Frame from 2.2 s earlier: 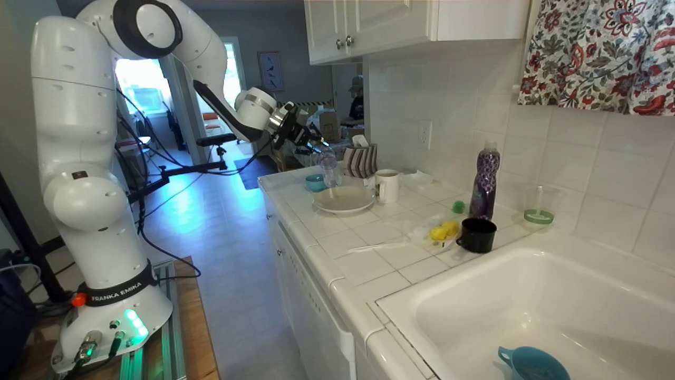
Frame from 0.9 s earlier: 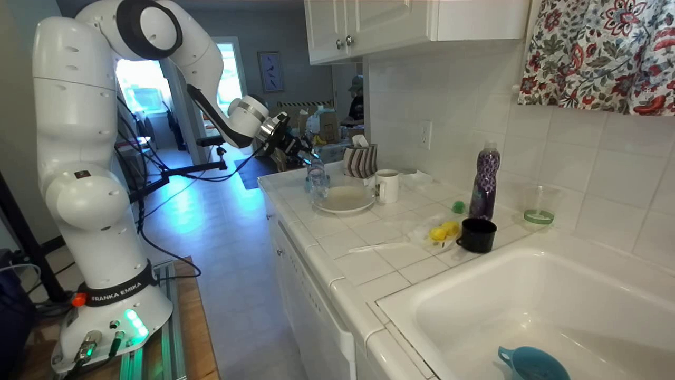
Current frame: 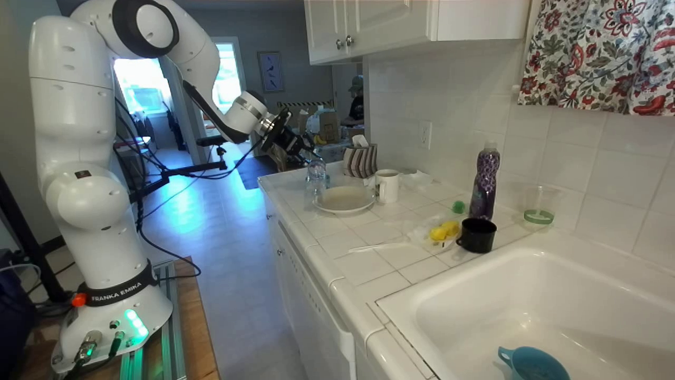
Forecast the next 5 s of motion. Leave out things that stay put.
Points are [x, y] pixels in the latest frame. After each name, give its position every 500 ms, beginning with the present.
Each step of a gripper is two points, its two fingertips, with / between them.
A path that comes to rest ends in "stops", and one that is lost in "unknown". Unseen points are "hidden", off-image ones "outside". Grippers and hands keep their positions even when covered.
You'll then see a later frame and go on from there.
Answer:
clear plastic water bottle: [316, 177] [318, 171] [317, 168] [316, 166] [316, 161] [318, 157] [320, 156] [324, 154] [327, 152] stops

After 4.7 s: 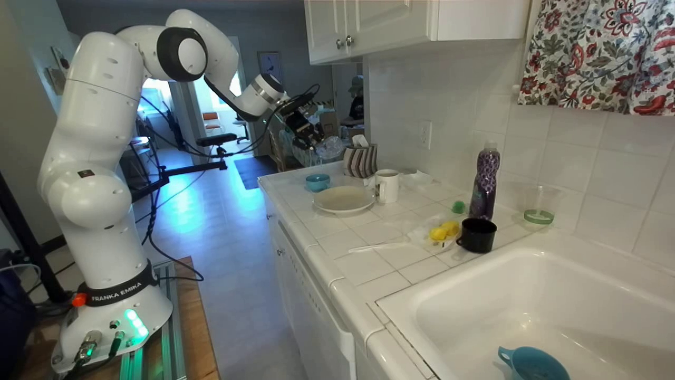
clear plastic water bottle: [328, 148] [327, 145] [326, 143] [325, 140] [326, 137] [329, 135] [331, 133] [331, 131] stops
gripper: [327, 148]/[320, 153] [325, 149]/[318, 153] [322, 150]/[315, 153] [321, 150]/[314, 152] [322, 148]/[315, 151] [325, 146]/[319, 148] [325, 146]/[318, 147] [323, 145]/[316, 145] stops

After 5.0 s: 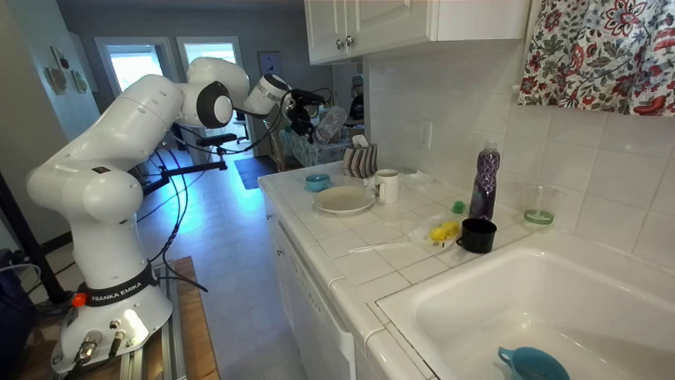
clear plastic water bottle: [329, 126] [330, 124] [331, 123] [332, 121] [333, 119] [335, 118] [335, 119] [332, 126] [330, 138] [332, 148] [340, 147]
gripper: [320, 142]/[314, 141] [321, 141]/[314, 140] [321, 139]/[314, 138] [323, 137]/[316, 136] [324, 137]/[317, 135] [328, 134]/[321, 133] [330, 131]/[324, 132] [328, 134]/[322, 137] [330, 138]/[325, 143] [335, 140]/[331, 146] [341, 136]/[338, 143]

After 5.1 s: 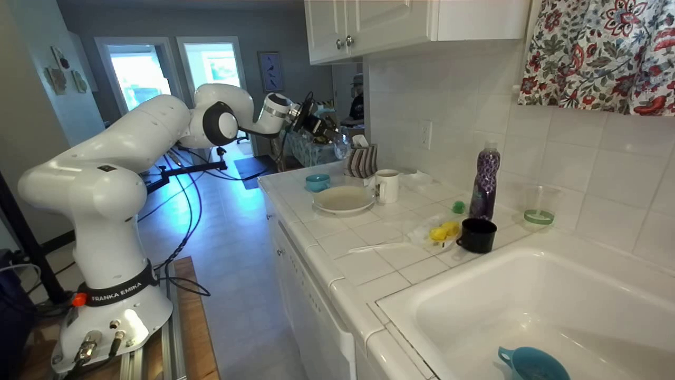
clear plastic water bottle: [341, 147] [342, 145] [343, 150] [344, 152] [342, 152] [339, 154] [339, 154] [342, 153] [345, 152] [350, 153] [355, 154]
gripper: [342, 135]/[338, 142] [343, 130]/[340, 137] [343, 134]/[341, 141] [345, 134]/[343, 140] [341, 131]/[340, 137] [338, 129]/[339, 136] [337, 130]/[339, 137] [340, 130]/[342, 136] [340, 125]/[343, 129] [337, 126]/[341, 127] [342, 131]/[347, 129]

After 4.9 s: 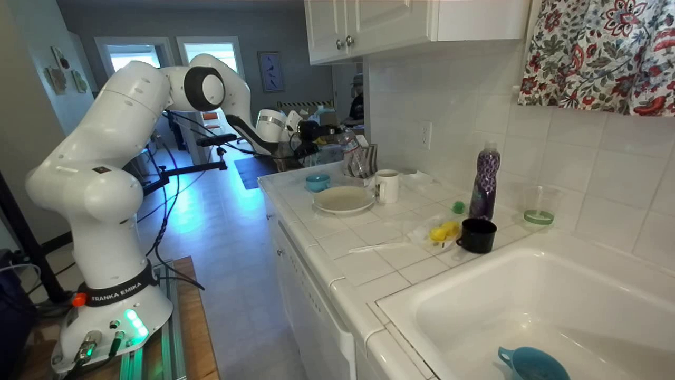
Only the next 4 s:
gripper: [341, 129]/[345, 128] [345, 132]/[349, 130] [345, 127]/[347, 125] [348, 132]/[349, 130] [350, 133]/[351, 133] [351, 137]/[350, 137] [350, 141]/[350, 141] [348, 137]/[348, 138] [340, 130]/[341, 132]

